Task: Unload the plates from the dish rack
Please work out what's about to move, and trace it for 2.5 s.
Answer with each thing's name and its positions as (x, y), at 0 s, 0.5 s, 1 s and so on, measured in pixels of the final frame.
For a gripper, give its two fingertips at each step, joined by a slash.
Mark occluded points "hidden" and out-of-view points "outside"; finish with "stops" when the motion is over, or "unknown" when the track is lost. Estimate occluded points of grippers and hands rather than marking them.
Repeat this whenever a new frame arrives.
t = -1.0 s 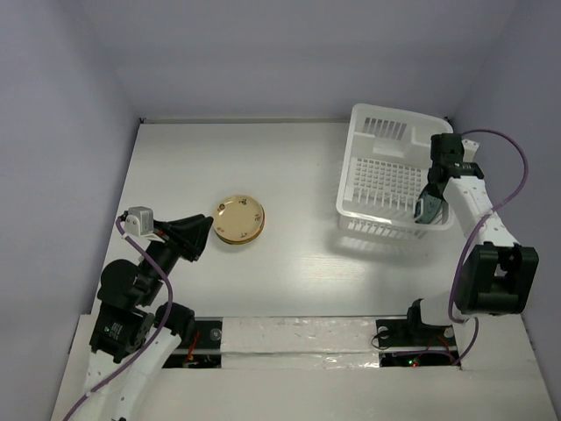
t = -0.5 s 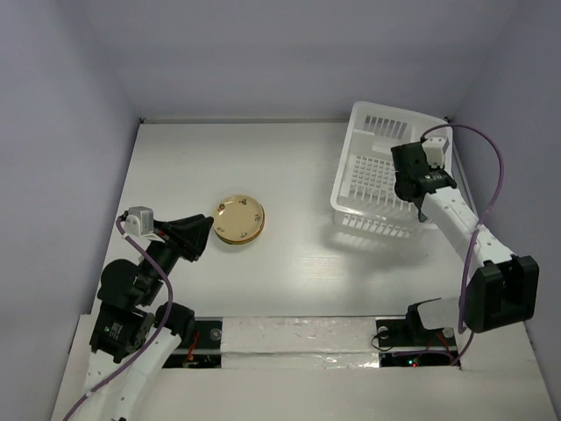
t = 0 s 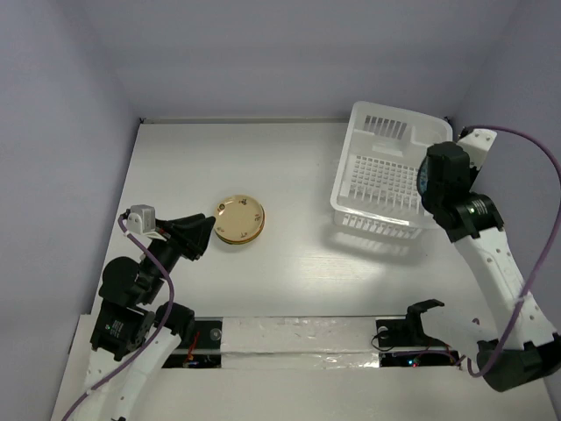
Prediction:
blue patterned plate: (427, 179) (300, 174) (238, 216) stops
robot's left gripper: (203, 213)/(213, 216) (198, 208)/(210, 209) (190, 205)/(207, 203) (185, 205)/(207, 202) stops
robot's right gripper: (458, 176)/(458, 176) (313, 171)/(313, 171) (259, 209)/(259, 209) (249, 205)/(259, 205) (256, 196)/(276, 193) (362, 181)/(386, 180)

